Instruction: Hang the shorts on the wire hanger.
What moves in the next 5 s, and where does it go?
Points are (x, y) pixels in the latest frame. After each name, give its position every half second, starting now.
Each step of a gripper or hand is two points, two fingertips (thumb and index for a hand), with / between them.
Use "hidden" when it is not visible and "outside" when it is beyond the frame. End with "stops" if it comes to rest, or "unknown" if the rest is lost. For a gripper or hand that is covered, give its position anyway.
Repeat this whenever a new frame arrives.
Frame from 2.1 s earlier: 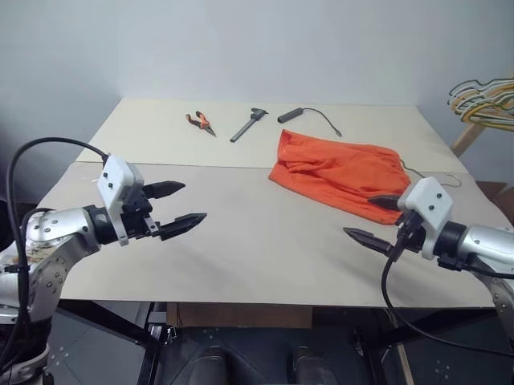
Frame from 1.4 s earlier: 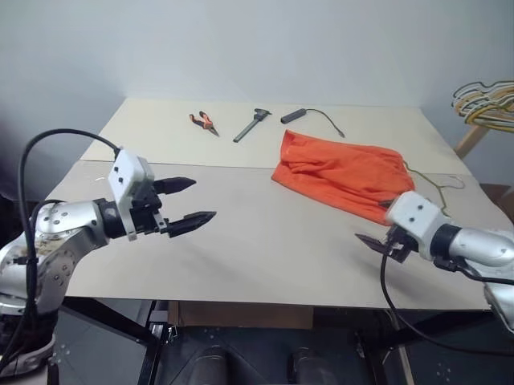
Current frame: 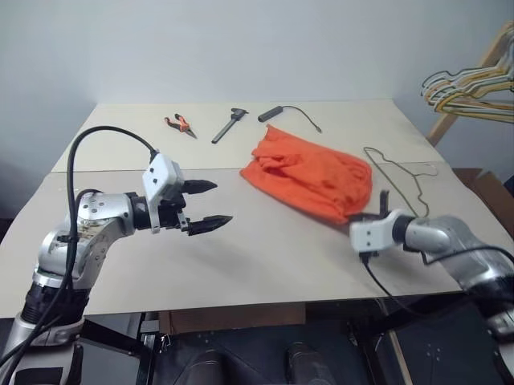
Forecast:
orange shorts: (309, 175) (304, 204) (304, 203) (288, 204) (251, 220) (228, 209) (229, 98) (249, 98) (217, 201) (211, 236) (224, 206)
olive green wire hanger: (401, 177) (394, 176) (393, 176) (376, 171) (375, 170) (373, 169) (364, 166) (373, 165) (355, 162) (363, 164) (371, 164)
left gripper: (218, 186)/(234, 217) (227, 203)/(233, 232) (257, 202)/(257, 217) (242, 221)/(242, 225) (194, 278)/(194, 282) (171, 272)/(171, 276) (180, 38)/(181, 43) (189, 56)/(190, 60) (162, 249)/(162, 253) (165, 313)/(165, 317) (165, 243)/(166, 246)
right gripper: (347, 216)/(347, 219) (352, 251)/(353, 258) (351, 248)/(352, 255) (342, 241)/(343, 248) (315, 233)/(317, 240) (303, 205)/(304, 211) (313, 64)/(311, 68) (312, 99)/(311, 103) (296, 206)/(296, 212) (295, 235)/(297, 240) (309, 200)/(310, 205)

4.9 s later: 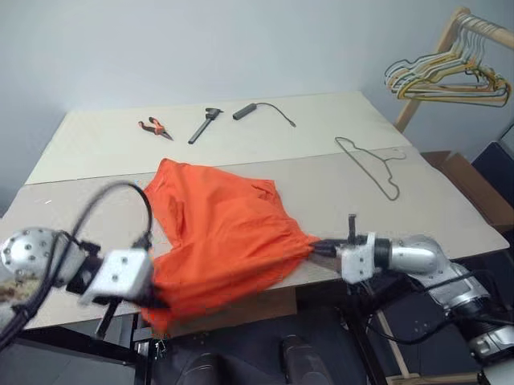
orange shorts: (221, 241) (239, 68) (233, 143) (211, 218) (219, 230) (227, 242) (232, 248) (231, 250) (229, 250) (234, 249) (247, 248)
olive green wire hanger: (372, 165) (368, 158) (368, 154) (354, 155) (365, 157) (376, 160) (384, 162) (385, 160) (381, 160) (389, 162) (406, 168)
left gripper: (169, 303)/(169, 307) (149, 0)/(151, 0) (186, 151)/(186, 155) (165, 283)/(165, 286) (168, 260)/(166, 281) (170, 237)/(166, 275) (194, 198)/(197, 242) (218, 178)/(227, 218) (216, 185)/(226, 227) (213, 184)/(223, 226) (203, 186)/(218, 229)
right gripper: (309, 244)/(310, 249) (310, 23)/(308, 28) (311, 158)/(310, 163) (293, 220)/(294, 225) (319, 206)/(312, 221) (346, 192)/(330, 217) (382, 167)/(357, 191) (399, 167)/(377, 186) (399, 178)/(381, 193) (395, 175)/(377, 189) (410, 160)/(391, 167)

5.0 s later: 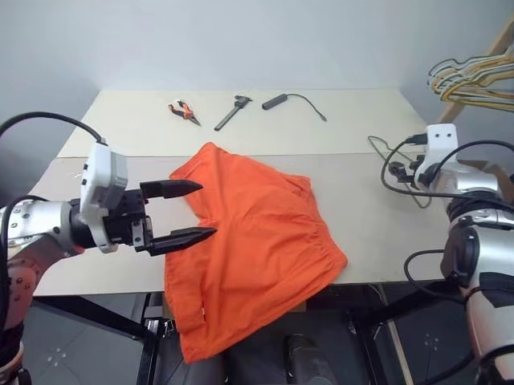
olive green wire hanger: (406, 168) (410, 169) (412, 168) (410, 167) (407, 166) (403, 170) (399, 196) (398, 201) (403, 204) (405, 204) (377, 198)
left gripper: (203, 186)/(218, 229) (200, 188)/(215, 229) (197, 195)/(213, 236) (199, 198)/(215, 240) (203, 199)/(218, 241) (205, 202)/(218, 246) (205, 207)/(217, 250) (205, 212)/(216, 256) (204, 217)/(216, 262) (204, 218)/(216, 262) (208, 205)/(219, 249)
right gripper: (410, 160)/(391, 167) (416, 166)/(404, 170) (414, 172)/(406, 176) (411, 180)/(406, 184) (412, 188)/(408, 192) (410, 192)/(408, 197) (406, 188)/(405, 193) (406, 218)/(405, 223) (393, 242)/(395, 246) (392, 245)/(394, 249) (399, 243)/(401, 249)
human hand: outside outside (0, 273)/(31, 300) (0, 274)/(32, 312) (0, 268)/(70, 307) (5, 260)/(96, 305) outside outside outside outside outside

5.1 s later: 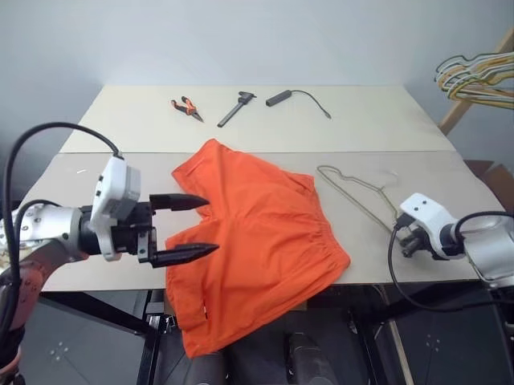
orange shorts: (251, 244) (242, 246) (227, 250) (225, 250) (225, 250) (228, 250) (234, 248) (236, 246) (238, 245) (240, 244) (242, 243)
olive green wire hanger: (370, 197) (327, 148) (299, 172) (284, 163) (267, 159) (252, 170) (269, 186) (279, 189) (319, 202) (358, 216) (385, 227)
left gripper: (210, 202)/(219, 246) (198, 133)/(214, 160) (231, 174)/(239, 193) (231, 193)/(236, 207) (224, 201)/(226, 208) (211, 209)/(211, 212) (218, 215)/(219, 220) (218, 213)/(219, 221) (212, 210)/(213, 230) (205, 207)/(207, 239) (201, 203)/(204, 244)
right gripper: (401, 242)/(403, 249) (388, 192)/(388, 196) (373, 182)/(372, 186) (367, 175)/(364, 185) (361, 172)/(356, 189) (350, 171)/(341, 207) (323, 182)/(318, 214) (322, 210)/(320, 218) (348, 233)/(346, 240) (374, 256)/(373, 261) (392, 276)/(392, 279)

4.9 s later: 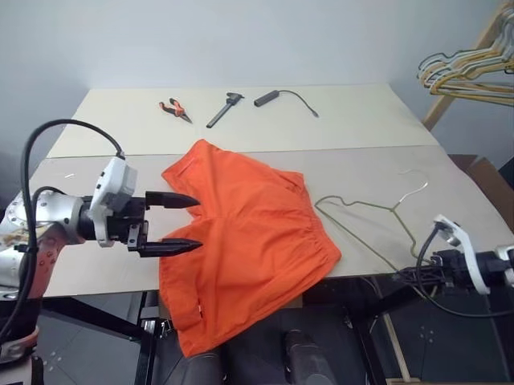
olive green wire hanger: (385, 227) (385, 229) (397, 233) (392, 240) (373, 233) (348, 222) (324, 211) (316, 205) (324, 193) (332, 198) (335, 198)
left gripper: (201, 203)/(203, 244) (201, 205)/(205, 246) (200, 208)/(204, 249) (199, 209)/(202, 251) (198, 209)/(201, 252) (197, 209)/(201, 252) (196, 209)/(200, 253) stops
right gripper: (392, 275)/(392, 278) (394, 281)/(394, 284) (408, 286)/(408, 290) (409, 296)/(409, 299) (389, 284)/(389, 288) (361, 268)/(361, 271) (333, 251)/(333, 254) (324, 245)/(324, 248) (326, 229)/(326, 233) (336, 236)/(336, 239) (339, 237)/(339, 240)

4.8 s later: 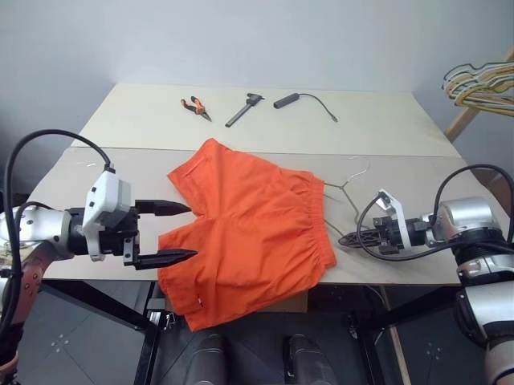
orange shorts: (245, 235) (246, 236) (240, 221) (223, 233) (216, 239) (217, 238) (214, 233) (211, 233) (212, 233) (222, 234) (239, 234)
olive green wire hanger: (334, 201) (337, 193) (309, 139) (259, 150) (247, 156) (246, 152) (237, 136) (237, 131) (235, 134) (222, 142) (212, 154)
left gripper: (191, 209)/(198, 252) (194, 208)/(200, 251) (190, 163)/(194, 207) (208, 128)/(202, 170) (209, 162)/(206, 189) (209, 175)/(209, 186) (202, 177)/(202, 181) (204, 174)/(203, 178) (202, 177)/(201, 182) (193, 188)/(192, 192) (186, 202)/(185, 206)
right gripper: (338, 240)/(338, 243) (341, 233)/(341, 236) (332, 188)/(332, 191) (304, 191)/(303, 194) (296, 193)/(296, 197) (301, 182)/(297, 192) (365, 153)/(343, 178) (322, 229)/(304, 243) (279, 242)/(272, 249) (279, 227)/(278, 231) (301, 198)/(301, 201)

